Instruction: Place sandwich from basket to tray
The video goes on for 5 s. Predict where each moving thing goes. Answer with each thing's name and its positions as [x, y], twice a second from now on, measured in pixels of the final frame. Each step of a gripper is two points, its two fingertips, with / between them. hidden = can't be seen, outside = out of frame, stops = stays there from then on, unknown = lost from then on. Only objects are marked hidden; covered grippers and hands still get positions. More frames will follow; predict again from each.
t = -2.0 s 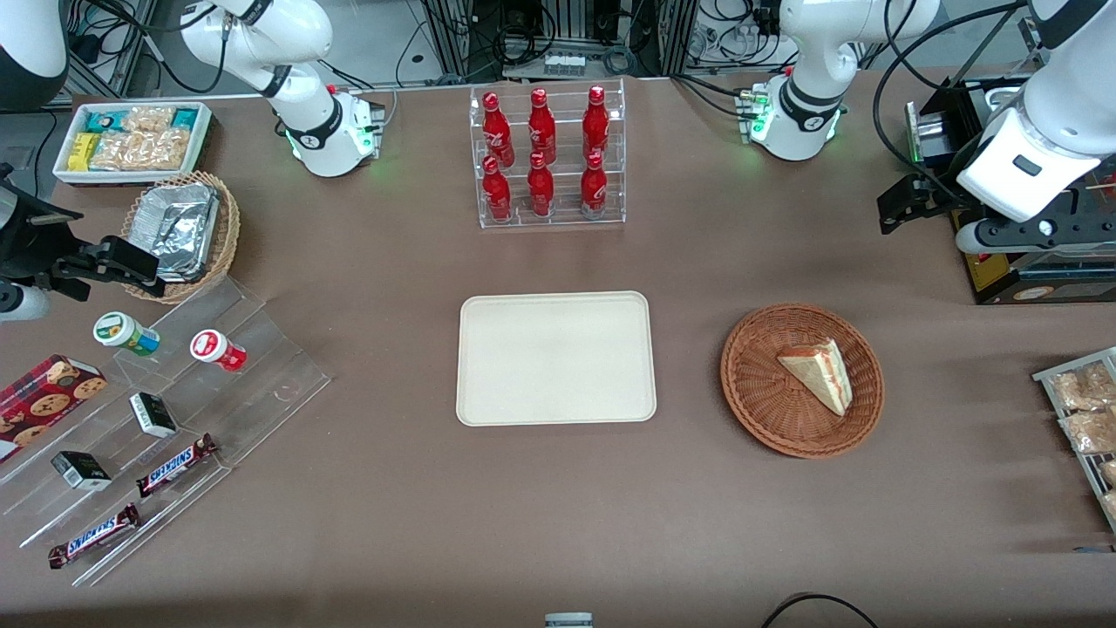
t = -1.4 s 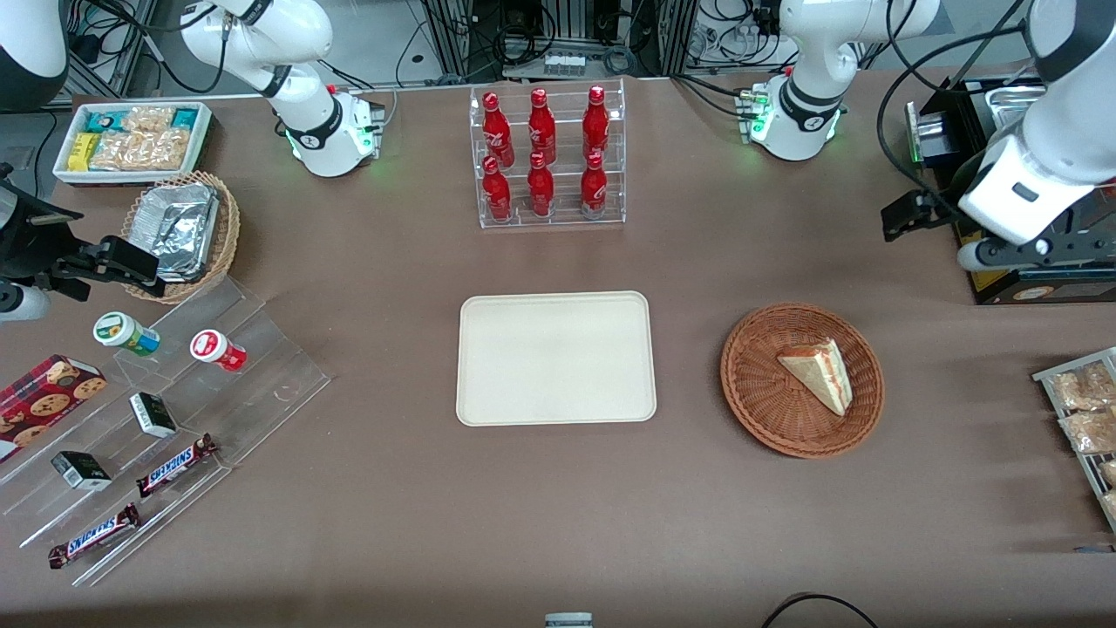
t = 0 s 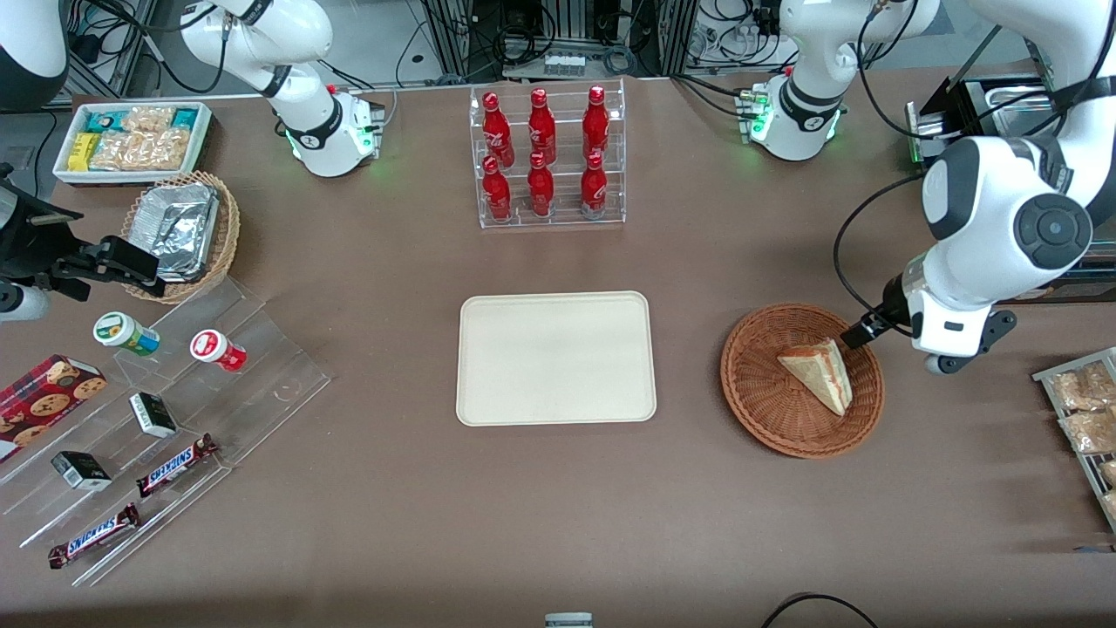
triangular sandwich: [821, 373] [821, 373] [821, 373] [821, 373] [821, 373] [821, 373] [816, 365] [810, 357] [741, 340] [674, 331] [628, 341]
gripper: [847, 338]/[888, 307] [836, 355]/[872, 324] [826, 368]/[857, 336] [817, 369]/[849, 338] [811, 369]/[838, 343] [819, 361]/[825, 355] [825, 352]/[831, 348] [816, 335]/[823, 333] [746, 316]/[752, 316] [676, 295]/[683, 296] [626, 312]/[633, 312]

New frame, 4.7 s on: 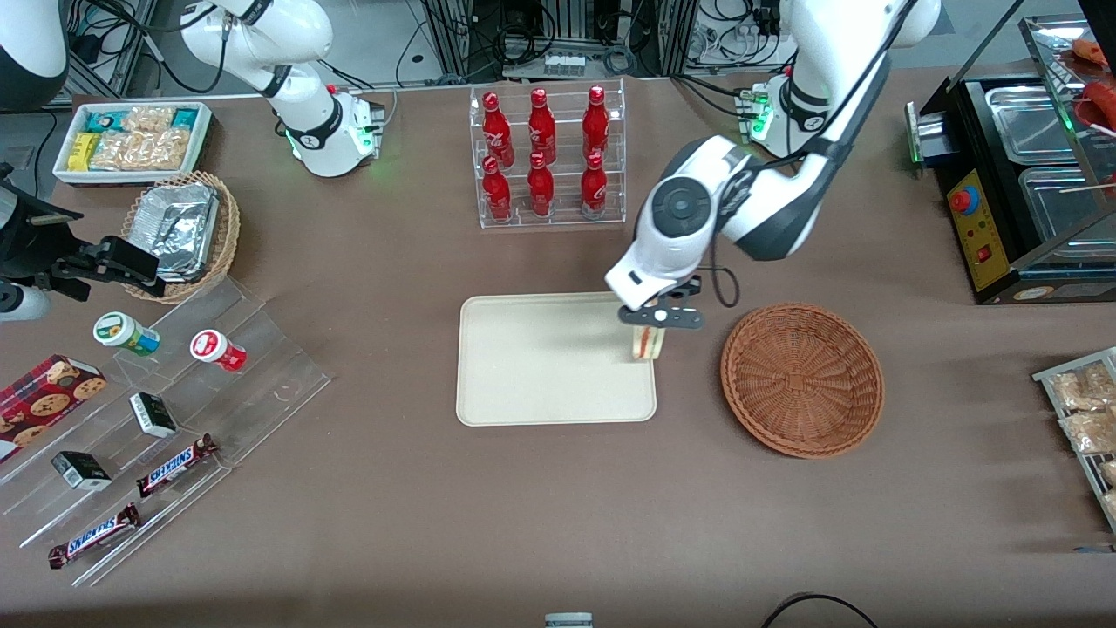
triangular sandwich: [647, 330] [612, 351] [591, 359] stops
gripper: [651, 298]/[657, 298] [614, 326]/[620, 326] [589, 332]/[595, 332] [589, 338]/[595, 338] [575, 339]/[607, 339] [569, 339]/[616, 338] [570, 344]/[619, 342] [585, 352]/[638, 348] [638, 358]/[698, 347] [719, 354]/[782, 331] [810, 328]/[879, 309]

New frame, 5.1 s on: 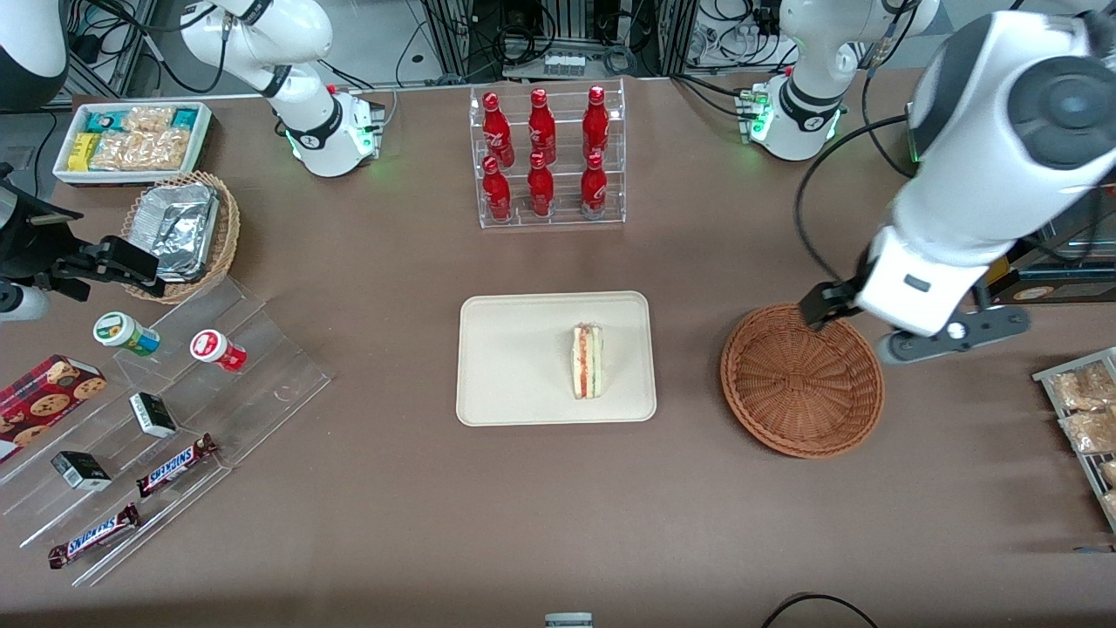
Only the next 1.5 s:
gripper: [820, 323]/[890, 306] [863, 284]/[937, 276] [866, 267]/[936, 262] [875, 274]/[943, 268]

